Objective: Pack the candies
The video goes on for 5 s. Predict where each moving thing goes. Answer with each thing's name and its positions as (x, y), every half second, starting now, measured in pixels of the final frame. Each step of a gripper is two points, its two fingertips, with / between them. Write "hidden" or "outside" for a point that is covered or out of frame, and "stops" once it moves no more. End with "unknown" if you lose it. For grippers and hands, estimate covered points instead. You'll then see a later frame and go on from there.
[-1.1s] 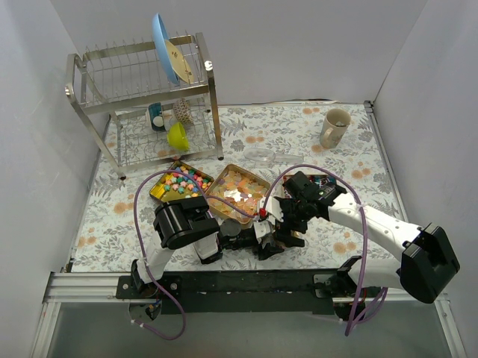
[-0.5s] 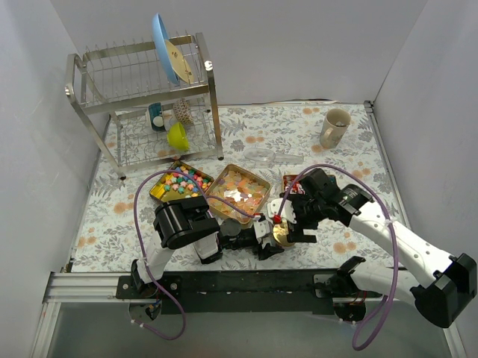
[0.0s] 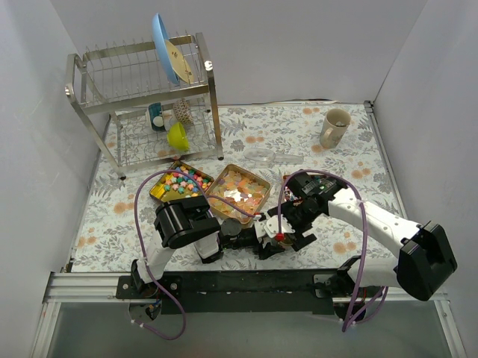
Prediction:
robot's right gripper: (294, 245)/(278, 222) (294, 243)/(278, 223) (291, 245)/(282, 222) (296, 247)/(294, 222) (297, 234)/(294, 209) (284, 223)/(282, 217) (285, 227)/(282, 219) (287, 230)/(284, 221) (292, 232)/(289, 221) (308, 246)/(304, 234) (295, 223)/(292, 208)

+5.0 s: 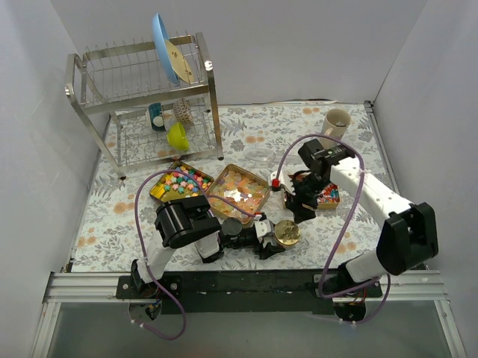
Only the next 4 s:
robot's left gripper: (278, 231)/(283, 249) (278, 231)/(283, 249) (278, 231)/(282, 249) (278, 231)/(282, 249) (279, 233)/(282, 251) (279, 233)/(282, 251) (279, 233)/(282, 251) (261, 234)/(267, 260) (269, 227)/(272, 255)
robot's right gripper: (294, 223)/(292, 208) (285, 229)/(279, 215) (289, 236)/(283, 221) (295, 237)/(289, 221) (300, 242)/(294, 225) (315, 257)/(309, 241) (299, 238)/(291, 213) (287, 213)/(285, 188) (299, 201)/(309, 178)

